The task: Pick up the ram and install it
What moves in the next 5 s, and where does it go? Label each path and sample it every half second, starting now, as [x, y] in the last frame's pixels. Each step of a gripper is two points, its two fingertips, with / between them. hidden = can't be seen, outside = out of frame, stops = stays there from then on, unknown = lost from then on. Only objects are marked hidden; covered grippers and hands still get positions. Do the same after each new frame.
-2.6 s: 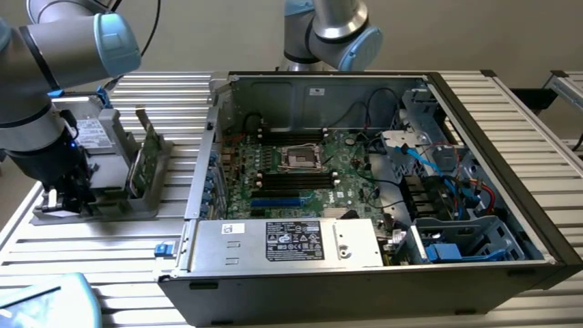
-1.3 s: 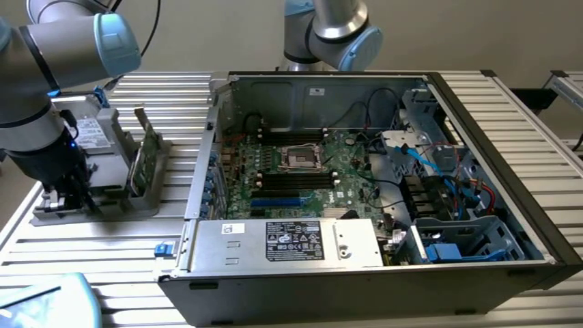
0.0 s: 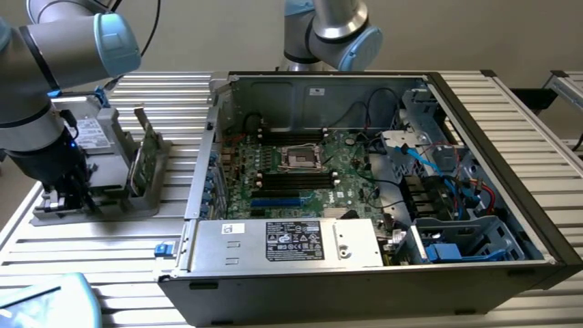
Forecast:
green RAM stick: [77, 210] [77, 208] [75, 205] [72, 199] [67, 193] [65, 185] [63, 177] [62, 169] [62, 161] [64, 155] [67, 148]
gripper: [86, 207]/[86, 210] [86, 207]/[85, 209] [84, 204]/[83, 207] [81, 200]/[80, 202] [76, 193]/[76, 195] [73, 185]/[72, 187] [72, 176]/[72, 178] [74, 169]/[73, 171] [76, 161]/[75, 163] [77, 154]/[76, 157] [79, 148]/[79, 150]

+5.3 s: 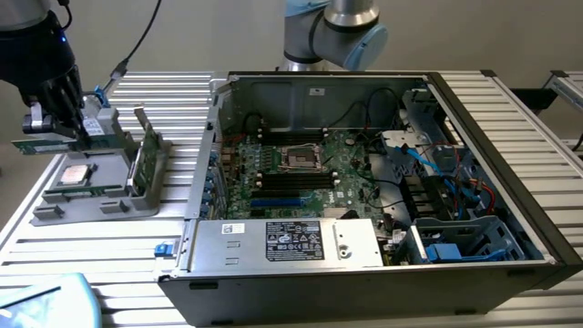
green RAM stick: [69, 144] [85, 142] [101, 140] [117, 137] [129, 133] [143, 127] [157, 123] [172, 121] [189, 118] [206, 117] [224, 116]
gripper: [82, 144]/[81, 146] [94, 141]/[94, 143] [111, 139]/[111, 142] [127, 138]/[127, 140] [140, 133]/[140, 135] [153, 127]/[153, 129] [169, 123]/[169, 126] [185, 120]/[185, 122] [201, 117]/[201, 120] [218, 116]/[218, 118] [234, 116]/[235, 118]

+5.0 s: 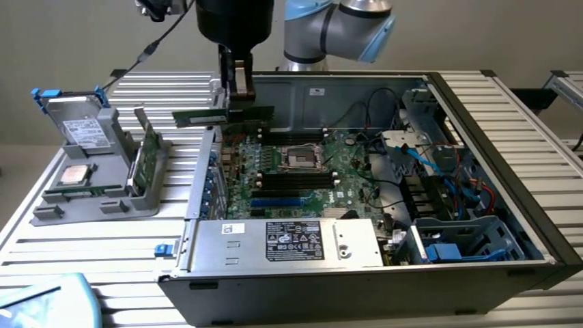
green RAM stick: [224, 116] [241, 115] [257, 115] [274, 114] [291, 114] [301, 114] [307, 114] [309, 117] [308, 118] stops
gripper: [234, 116]/[235, 118] [251, 115]/[251, 117] [267, 114]/[268, 117] [283, 114]/[284, 116] [299, 113]/[300, 116] [313, 113]/[314, 115] [316, 113]/[316, 115] [317, 114]/[318, 117] [316, 117]/[317, 119] [315, 119]/[316, 121] [315, 122]/[316, 124]

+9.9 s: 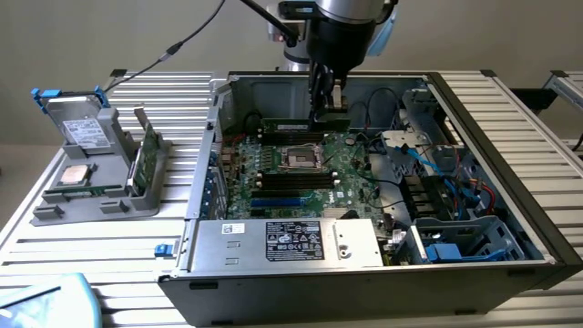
green RAM stick: [306, 126] [305, 129] [304, 134] [303, 138] [303, 142] [302, 146] [302, 150] [302, 154] [302, 158] [302, 161] [301, 165]
gripper: [315, 125]/[315, 127] [313, 129]/[314, 131] [312, 133]/[313, 135] [311, 137]/[312, 139] [311, 142]/[311, 144] [311, 146]/[311, 148] [310, 149]/[311, 151] [310, 153]/[310, 155] [309, 157]/[310, 159] [309, 161]/[309, 163] [308, 164]/[308, 166]

